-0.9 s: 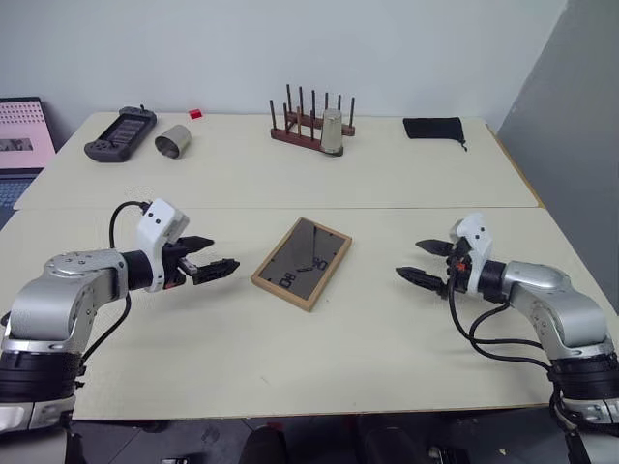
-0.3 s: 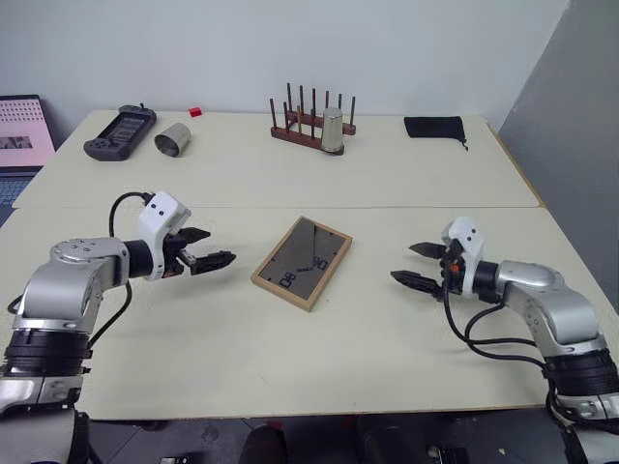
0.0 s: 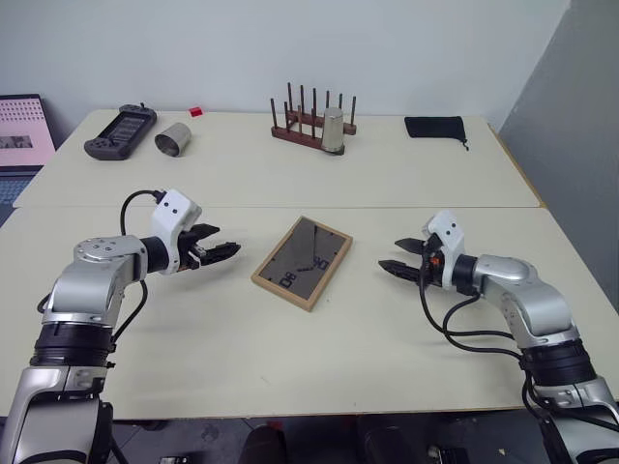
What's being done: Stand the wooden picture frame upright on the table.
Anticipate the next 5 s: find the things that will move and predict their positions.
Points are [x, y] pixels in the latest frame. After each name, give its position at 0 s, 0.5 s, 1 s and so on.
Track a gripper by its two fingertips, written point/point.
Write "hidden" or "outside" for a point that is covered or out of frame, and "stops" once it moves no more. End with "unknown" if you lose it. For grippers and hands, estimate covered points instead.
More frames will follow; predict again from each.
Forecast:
wooden picture frame: [303, 263] [310, 265] [317, 267] [320, 268] [320, 268] [317, 269] [304, 276] [305, 274] [299, 252] [296, 242] [294, 245]
left gripper: [241, 246]/[221, 229] [264, 263]/[251, 252] [288, 280]/[282, 275] [273, 279]/[270, 276] [277, 280]/[272, 282] [292, 278]/[283, 284] [304, 283]/[295, 288] [306, 288]/[299, 291] [299, 270]/[293, 274] [295, 261]/[290, 265] [293, 264]/[288, 268]
right gripper: [378, 262]/[394, 243] [367, 256]/[377, 243] [356, 249]/[360, 243] [366, 250]/[368, 248] [366, 253]/[368, 250] [349, 258]/[352, 255] [334, 262]/[336, 259] [332, 262]/[334, 259] [337, 247]/[348, 231] [307, 246]/[323, 218] [291, 257]/[305, 222]

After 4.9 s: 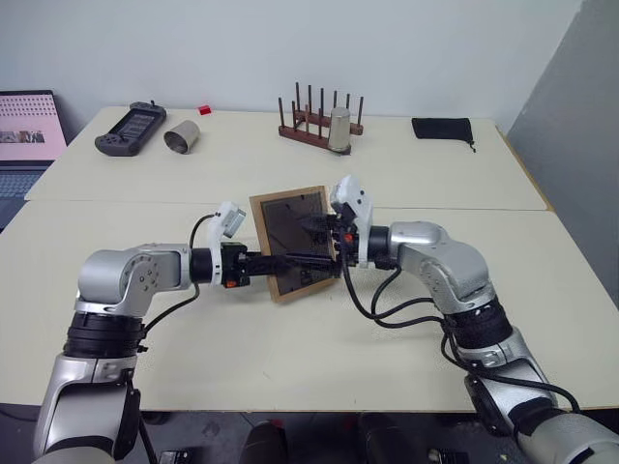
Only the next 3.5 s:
wooden picture frame: [294, 244] [295, 249] [307, 264] [319, 261] [331, 257] [340, 246] [335, 232] [331, 218]
left gripper: [293, 263]/[288, 267] [293, 268]/[288, 272] [301, 279]/[295, 283] [291, 270]/[284, 274] [281, 260]/[273, 265] [275, 247]/[264, 252] [274, 243]/[252, 234] [274, 238]/[240, 217]
right gripper: [280, 257]/[296, 221] [332, 258]/[343, 226] [374, 258]/[383, 214] [367, 256]/[372, 221] [360, 253]/[361, 228] [356, 249]/[357, 228] [342, 250]/[349, 235] [329, 251]/[341, 242]

